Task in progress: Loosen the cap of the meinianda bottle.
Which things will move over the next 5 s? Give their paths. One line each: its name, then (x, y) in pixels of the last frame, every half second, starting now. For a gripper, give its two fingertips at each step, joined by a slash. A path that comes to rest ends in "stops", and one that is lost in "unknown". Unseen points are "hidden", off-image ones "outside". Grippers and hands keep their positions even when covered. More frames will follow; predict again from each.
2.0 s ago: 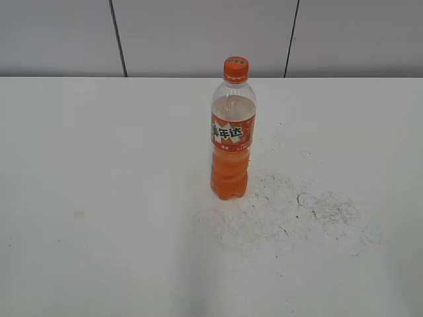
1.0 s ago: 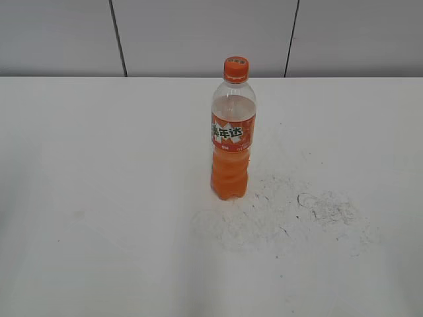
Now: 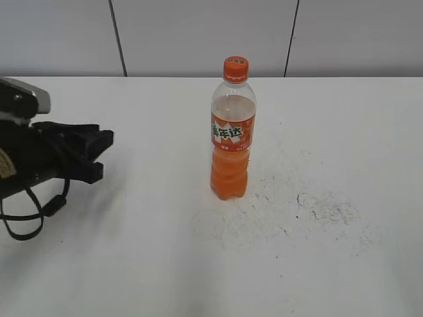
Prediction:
robot's left gripper: (105, 128)/(117, 134) (160, 153)/(166, 160) (161, 158)/(176, 176) (207, 150)/(217, 173) (222, 148)/(231, 173) (231, 154)/(239, 180) (249, 153)/(256, 181) (252, 155)/(259, 178) stops

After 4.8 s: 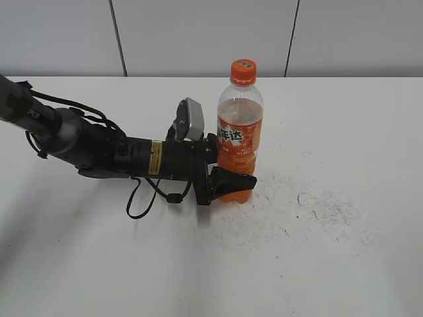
robot's right gripper: outside outside (367, 101)/(396, 111) (315, 36)/(346, 48) (255, 44)/(289, 47) (238, 47)/(270, 50) (230, 48)/(264, 54) (227, 58)/(263, 56) (226, 65)/(261, 63) (227, 48)/(263, 46) (247, 72)/(284, 68)

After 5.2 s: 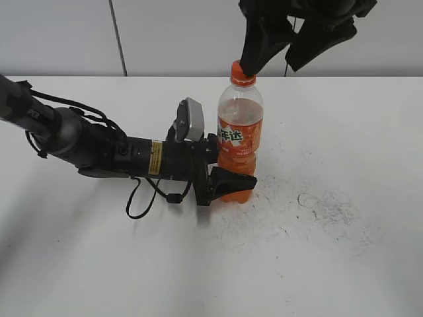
robot's right gripper: (247, 73)/(283, 69) (226, 69)/(260, 67) (225, 79)/(255, 76) (234, 84)/(250, 80) (240, 90)/(250, 81) (239, 100)/(259, 86) (226, 64)/(259, 59) (225, 72)/(258, 69) (235, 70)/(254, 68) (237, 73)/(251, 69) (240, 75)/(247, 64)

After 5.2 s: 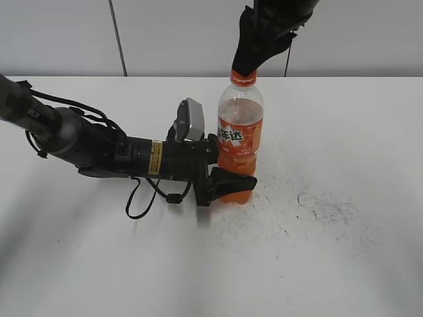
robot's right gripper: (241, 74)/(247, 64) (232, 77)/(257, 62) (229, 77)/(260, 73) (235, 78)/(249, 73) (237, 81)/(241, 69) (224, 81)/(252, 68) (231, 76)/(246, 73) (234, 80)/(240, 69) (227, 84)/(241, 66) (223, 75)/(255, 72) (236, 76)/(249, 71)

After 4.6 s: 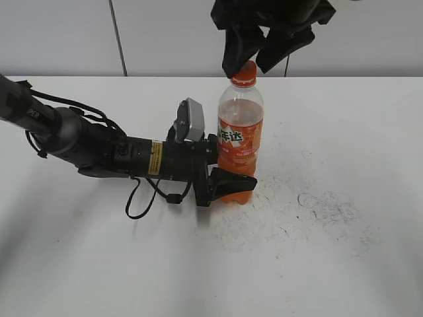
robot's right gripper: (229, 75)/(256, 72) (236, 77)/(247, 70) (233, 81)/(243, 66) (227, 72)/(262, 70) (237, 75)/(252, 72) (240, 78)/(245, 67) (230, 81)/(254, 64) (233, 75)/(250, 69) (235, 76)/(247, 69) (235, 77)/(242, 66) (235, 73)/(241, 62)

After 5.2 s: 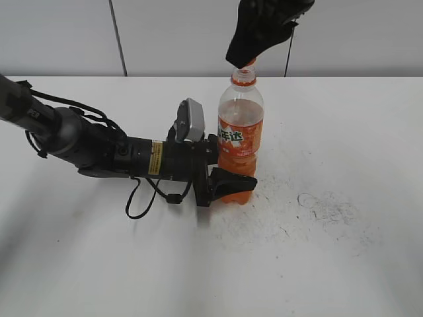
orange bottle cap: (244, 57) (300, 51) (334, 153) (328, 203) (322, 213) stops
robot's left gripper: (255, 159)/(260, 183) (255, 159)/(260, 183) (255, 159)/(260, 183) (255, 159)/(260, 183) (255, 159)/(260, 183) (252, 161)/(259, 190) (239, 172)/(244, 202) (224, 170)/(229, 198) (177, 131)/(191, 158) (56, 135)/(94, 146) (8, 139)/(53, 156)
robot's right gripper: (235, 62)/(240, 51) (276, 41)/(290, 36) (324, 166)/(339, 163) (315, 202)/(330, 199) (310, 216)/(329, 214) (307, 209)/(337, 206) (308, 201)/(339, 197) (309, 205)/(341, 201) (317, 190)/(350, 186) (336, 203)/(372, 199) (388, 224)/outside

